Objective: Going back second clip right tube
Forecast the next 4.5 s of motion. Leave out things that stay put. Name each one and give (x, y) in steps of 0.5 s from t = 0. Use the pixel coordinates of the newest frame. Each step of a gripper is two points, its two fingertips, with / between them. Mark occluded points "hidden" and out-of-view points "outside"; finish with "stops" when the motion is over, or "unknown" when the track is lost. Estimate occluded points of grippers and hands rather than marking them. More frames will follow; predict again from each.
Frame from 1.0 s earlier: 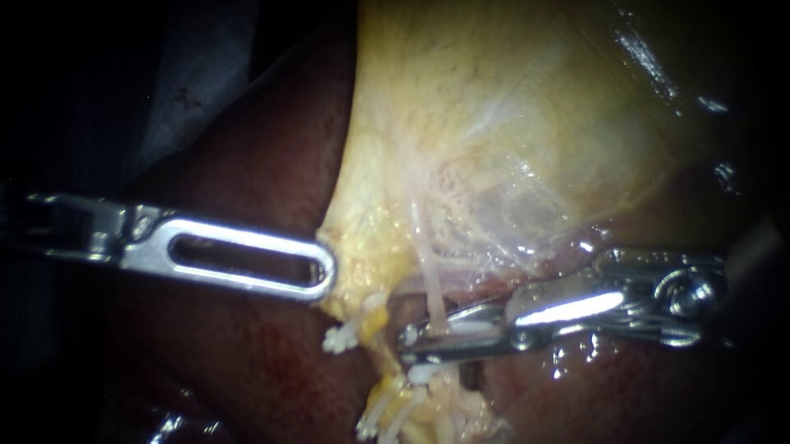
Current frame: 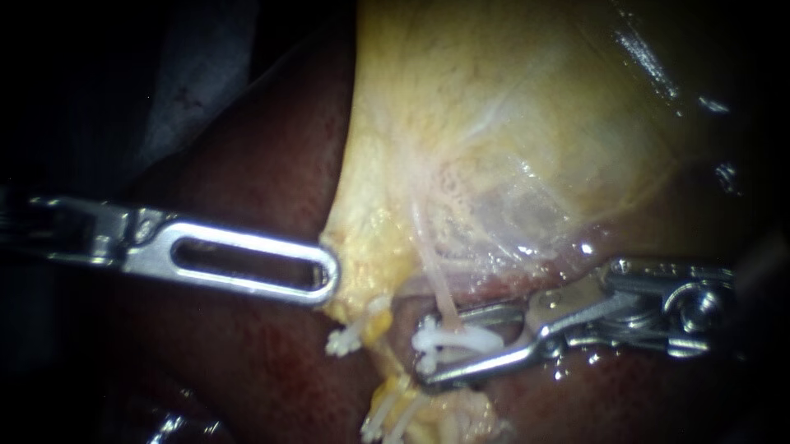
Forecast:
yellow gallbladder with tubes: (500, 146) (500, 146) (500, 146) (500, 146) (500, 146) (500, 146) (500, 146) (510, 144) (520, 142) (528, 141)
left gripper: (338, 277)/(333, 274) (338, 277)/(333, 274) (338, 277)/(333, 274) (338, 277)/(333, 274) (338, 277)/(333, 274) (338, 278)/(333, 274) (338, 279)/(333, 275) (368, 281)/(362, 277) (397, 282)/(391, 279) (421, 284)/(413, 281)
right gripper: (422, 323)/(426, 381) (410, 324)/(409, 389) (409, 323)/(412, 391) (417, 319)/(427, 390) (461, 289)/(474, 366) (512, 247)/(527, 328) (574, 185)/(589, 269) (570, 188)/(585, 274) (566, 191)/(581, 279) (563, 194)/(578, 284)

